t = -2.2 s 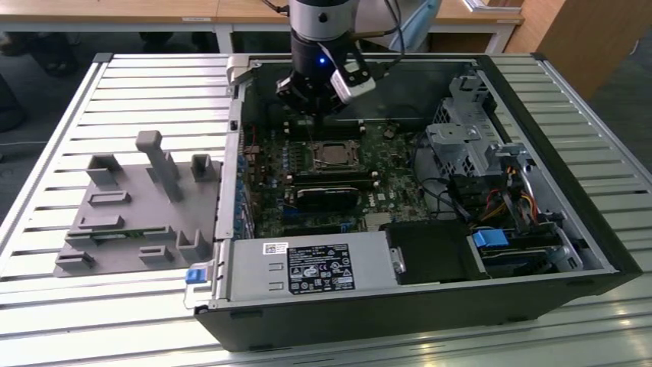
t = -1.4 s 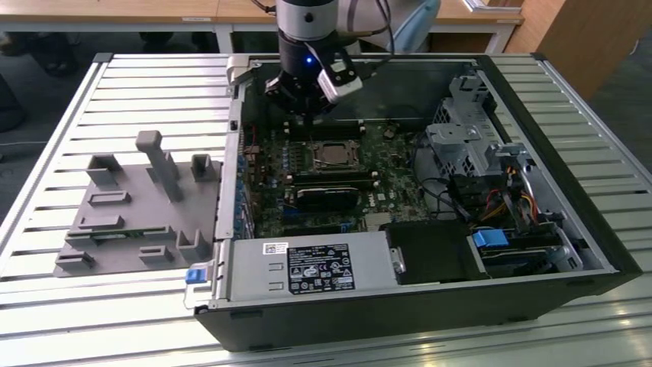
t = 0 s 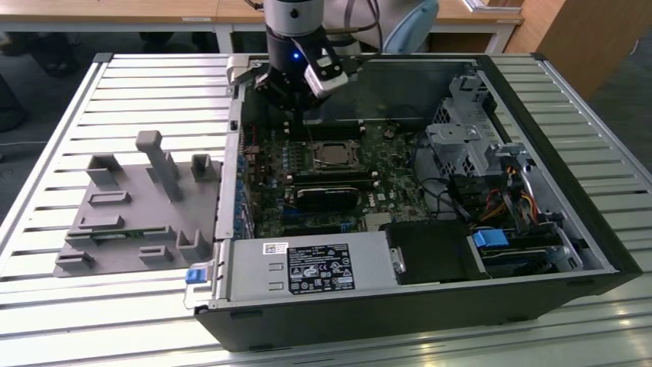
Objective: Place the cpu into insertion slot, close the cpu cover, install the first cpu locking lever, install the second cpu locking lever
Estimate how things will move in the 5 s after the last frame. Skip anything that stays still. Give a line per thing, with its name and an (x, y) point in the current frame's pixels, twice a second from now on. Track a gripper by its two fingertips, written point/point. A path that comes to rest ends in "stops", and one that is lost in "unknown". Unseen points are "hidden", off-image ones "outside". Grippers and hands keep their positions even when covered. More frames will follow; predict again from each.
gripper: (298, 132)/(298, 132) (298, 130)/(297, 130) (297, 129)/(297, 129) (301, 129)/(301, 129) (309, 129)/(309, 129) (319, 128)/(318, 128) (320, 127)/(320, 127) (321, 127)/(320, 127) (322, 129)/(322, 129) stops

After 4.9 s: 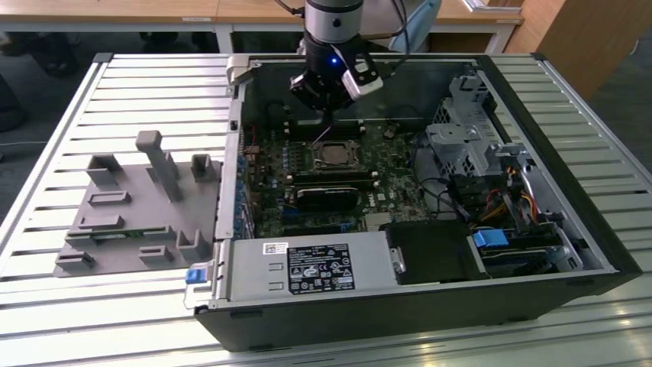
gripper: (326, 129)/(326, 129) (328, 129)/(328, 129) (331, 129)/(331, 129) (333, 130)/(333, 130) (335, 132)/(335, 132) (336, 133)/(336, 133) (337, 135)/(337, 135) stops

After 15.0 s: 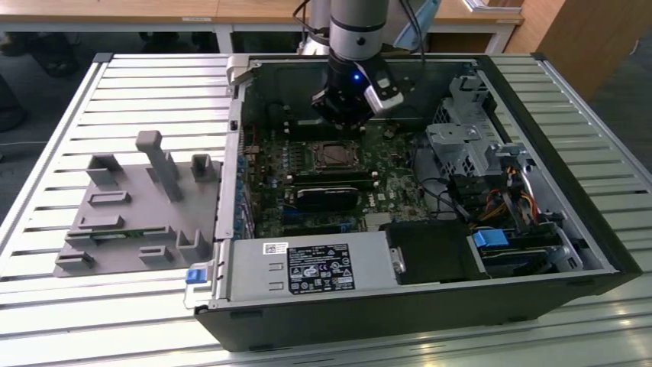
gripper: (344, 143)/(343, 143) (344, 144)/(343, 144) (344, 141)/(344, 141) (345, 134)/(345, 134) (346, 129)/(346, 129) (346, 131)/(346, 131) (347, 134)/(347, 134) (348, 139)/(348, 139) (349, 144)/(349, 144) stops

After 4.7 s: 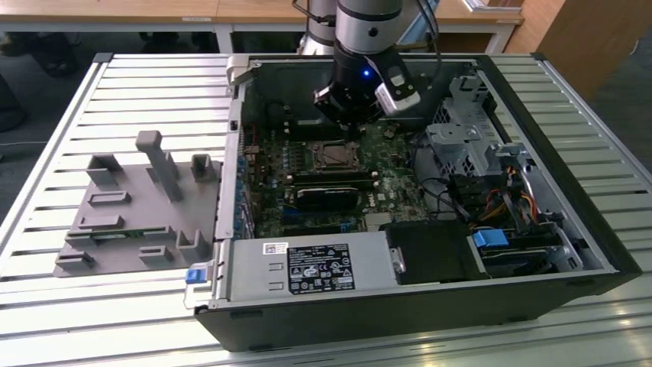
gripper: (349, 145)/(349, 145) (349, 146)/(349, 146) (349, 149)/(348, 149) (349, 154)/(348, 154) (348, 156)/(348, 156) (347, 157)/(346, 157) (346, 160)/(346, 160) (346, 161)/(345, 161) (343, 162)/(343, 162) stops

